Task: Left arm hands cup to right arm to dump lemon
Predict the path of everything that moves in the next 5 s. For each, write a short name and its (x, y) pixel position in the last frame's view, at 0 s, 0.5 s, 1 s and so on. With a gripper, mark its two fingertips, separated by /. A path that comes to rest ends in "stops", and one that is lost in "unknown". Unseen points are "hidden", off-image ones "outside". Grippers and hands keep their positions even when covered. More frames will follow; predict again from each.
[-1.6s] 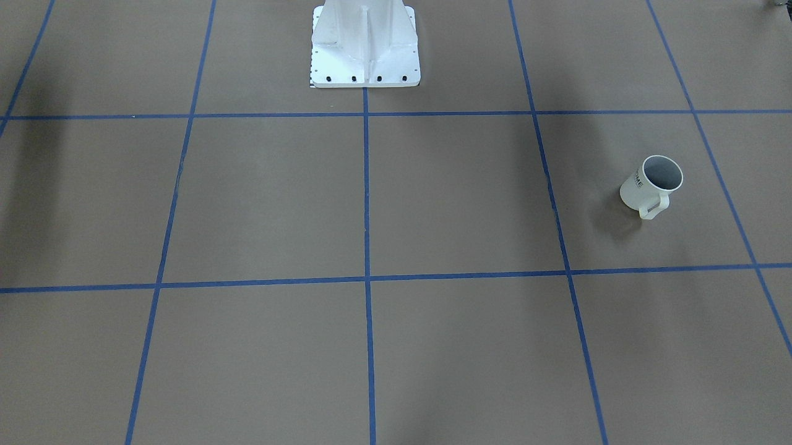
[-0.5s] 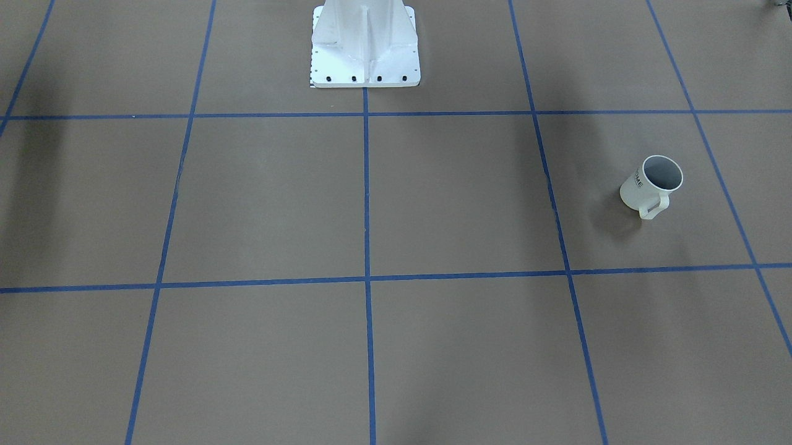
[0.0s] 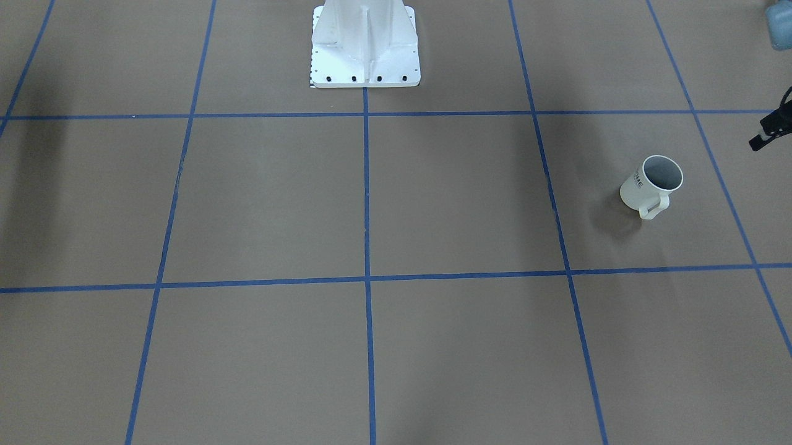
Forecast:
white mug: (651, 185) (651, 185) (651, 186) (650, 187) (650, 187) (623, 192) (546, 202) (470, 213) (431, 216) (397, 219) (375, 204)
yellow-green lemon: hidden hidden hidden hidden hidden hidden hidden (457, 218) (427, 220) (394, 224) (372, 208)
robot's left gripper: outside/(755, 149) (741, 159)/(701, 154) (712, 169)/(672, 164) (705, 187)/(665, 182) (684, 191)/(664, 188) (651, 189)/(649, 189) (583, 202)/(582, 203) (488, 206)/(487, 207) (429, 213)/(427, 214) (419, 211)/(417, 212) (388, 194)/(386, 195)
robot's right gripper: outside outside outside outside outside outside (22, 182)/outside (119, 199)/(67, 231) (238, 186)/(187, 218) (326, 151)/(280, 175) (353, 146)/(307, 166)

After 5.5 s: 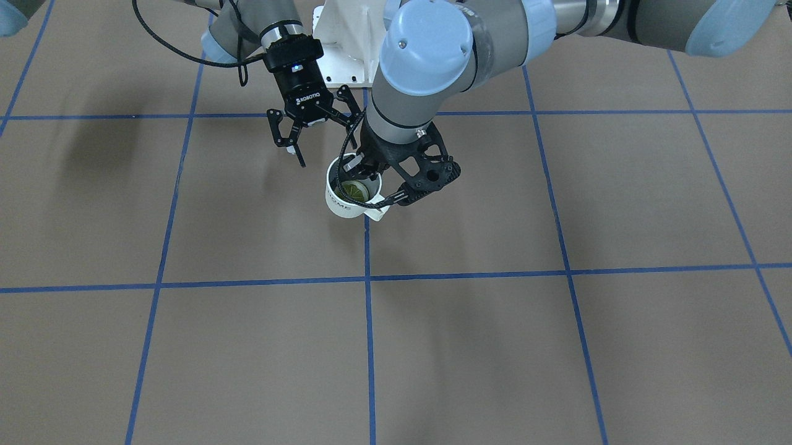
white mug: (354, 189) (348, 183) (342, 176) (335, 169) (331, 163) (330, 162) (329, 162) (314, 163) (222, 171) (130, 179) (50, 189)
yellow-green lemon: (353, 193) (347, 186) (340, 179) (334, 172) (330, 165) (328, 164) (327, 164) (325, 164) hidden hidden hidden
robot's left gripper: (372, 179)/(370, 180) (364, 169)/(362, 170) (359, 164)/(358, 165) (354, 158)/(352, 159) (350, 152)/(348, 153) (348, 151)/(346, 152) (345, 149)/(343, 150) (353, 143)/(330, 152) (374, 128)/(321, 144) (383, 130)/(329, 147) (387, 135)/(333, 153)
robot's right gripper: (352, 154)/(304, 171) (354, 159)/(306, 176) (352, 164)/(304, 180) (352, 169)/(304, 184) (351, 170)/(303, 185) (350, 172)/(303, 187) (349, 175)/(305, 188) (348, 175)/(306, 188) (331, 183)/(286, 197) (215, 206)/(165, 217) (77, 208)/(34, 220)

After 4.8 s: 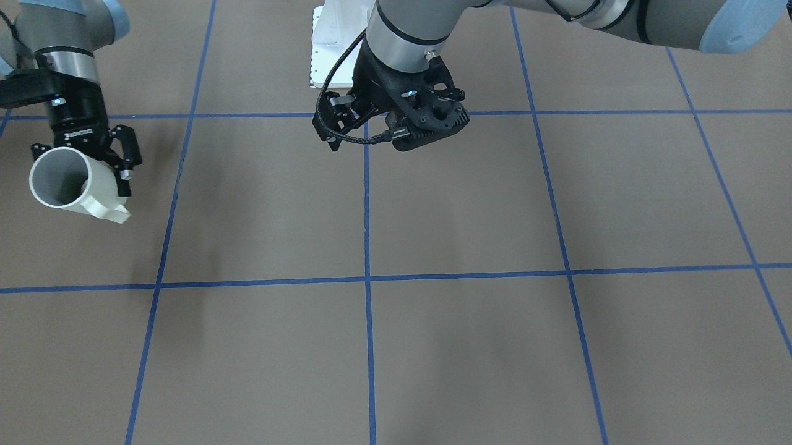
white mug: (75, 184) (14, 195) hidden hidden hidden hidden hidden hidden hidden hidden hidden
robot's right gripper: (123, 206)/(73, 218) (4, 213)/outside outside outside outside outside outside outside outside outside outside

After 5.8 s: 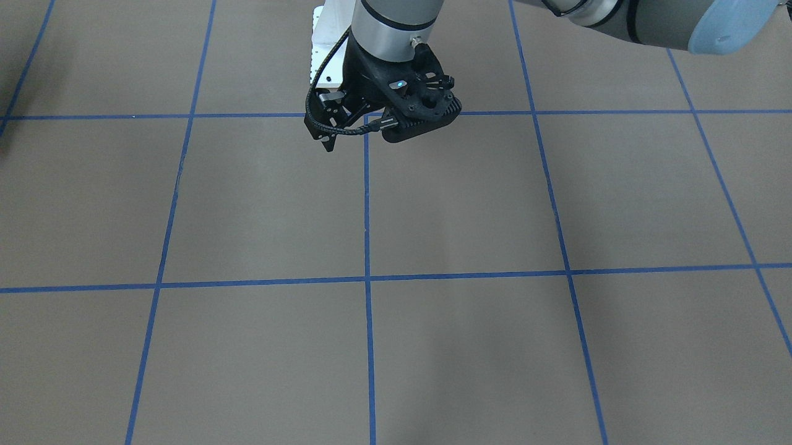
white mug: hidden hidden hidden (57, 276) (161, 248) (267, 220) (322, 204) (333, 198) (343, 193) stops
robot's left gripper: (382, 133)/(327, 151) (384, 135)/(329, 154) (392, 146)/(337, 166) (399, 160)/(343, 179) (405, 174)/(350, 196) (396, 165)/(343, 187) (383, 156)/(333, 176) (375, 153)/(332, 169) (372, 156)/(336, 170) (368, 159)/(342, 170) (363, 162)/(348, 168)
robot's right gripper: outside outside outside (86, 293)/(65, 297) (257, 270)/(218, 274) (333, 237)/(288, 237) (355, 221)/(308, 218) (362, 217)/(315, 215) stops

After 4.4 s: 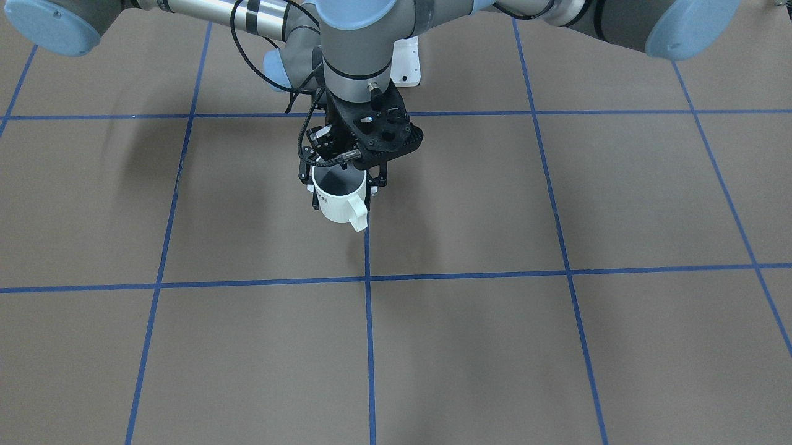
white mug: (340, 194) (339, 193) (337, 189) (334, 183) (332, 177) (394, 162) (464, 146) (546, 147) (620, 148) (657, 154) (664, 163)
robot's left gripper: (370, 158)/(340, 170) (365, 162)/(347, 169) (357, 162)/(351, 165) (354, 156)/(351, 157) (353, 154)/(350, 155) (390, 143)/(387, 144) (485, 129)/(483, 130) (574, 135)/(571, 135) (652, 139)/(649, 139) (704, 137)/(702, 136) (709, 139)/(707, 139)
robot's right gripper: (363, 215)/(316, 214) (362, 213)/(314, 213) (361, 213)/(313, 212) (353, 213)/(302, 212) (345, 212)/(297, 211) (332, 218)/(285, 222) (282, 247)/(234, 253) (214, 277)/(162, 286) (102, 285)/(45, 298) outside outside

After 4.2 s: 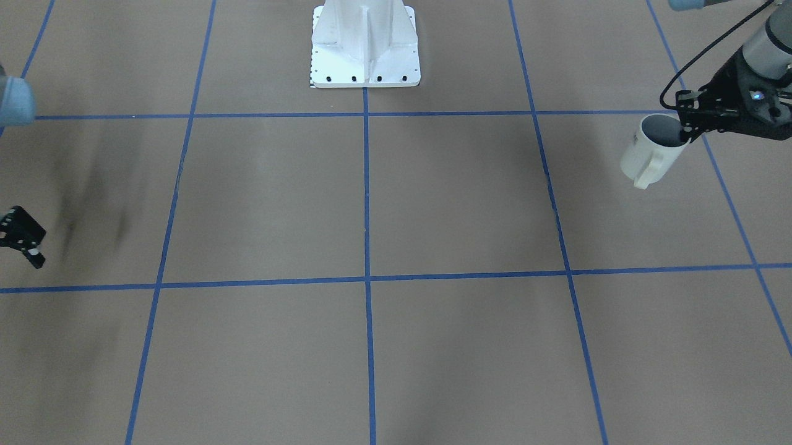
white mug: (653, 150) (660, 159) (667, 168) (674, 177) (655, 177) (650, 179) (647, 181) stops
robot's left gripper: (683, 141)/(681, 140) (710, 135)/(708, 134) (706, 150)/(704, 150) (703, 168)/(701, 168) (676, 169)/(674, 169) (670, 172)/(668, 172) (686, 173)/(666, 171) (772, 172)/(724, 163) outside/(780, 160) outside outside
robot's right gripper: (38, 275)/outside outside outside outside outside outside outside outside outside outside outside

